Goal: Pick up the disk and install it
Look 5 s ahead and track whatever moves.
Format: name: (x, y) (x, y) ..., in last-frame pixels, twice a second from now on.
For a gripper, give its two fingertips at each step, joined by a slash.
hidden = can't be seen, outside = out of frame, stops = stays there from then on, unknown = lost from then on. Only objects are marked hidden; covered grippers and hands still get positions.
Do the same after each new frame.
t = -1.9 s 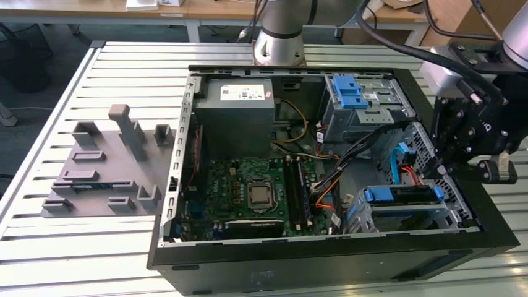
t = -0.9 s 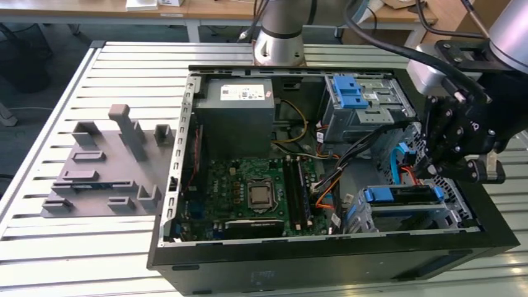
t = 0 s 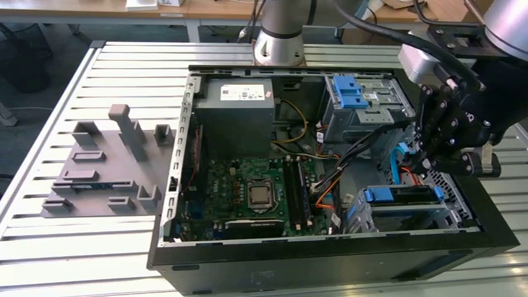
black robot gripper: (409, 166)/(414, 172) (407, 163)/(412, 169) (405, 160)/(410, 167) (404, 157)/(409, 165) (403, 154)/(408, 163) (403, 154)/(407, 163) (403, 154)/(407, 163) (403, 154)/(407, 163) stops

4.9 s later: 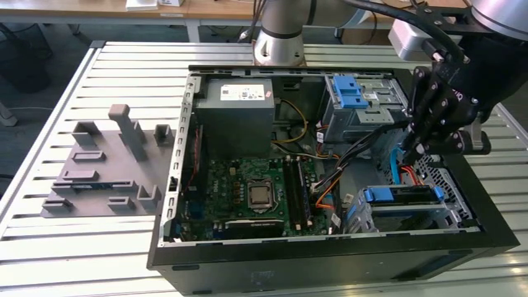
black robot gripper: (402, 150)/(407, 164) (402, 148)/(407, 165) (401, 149)/(407, 167) (400, 152)/(406, 169) (400, 154)/(405, 170) (399, 157)/(404, 170) (399, 159)/(404, 170) stops

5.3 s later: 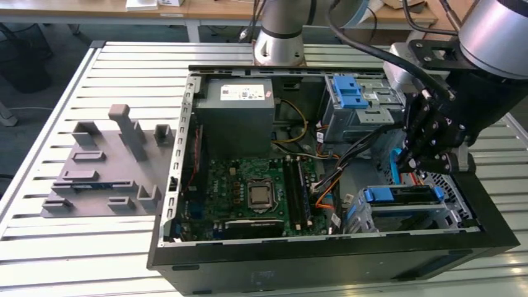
black robot gripper: (397, 163)/(401, 172) (396, 168)/(401, 178) (396, 172)/(401, 181) (397, 175)/(401, 184) (397, 177)/(401, 186) (397, 178)/(401, 187) (397, 180)/(401, 189) stops

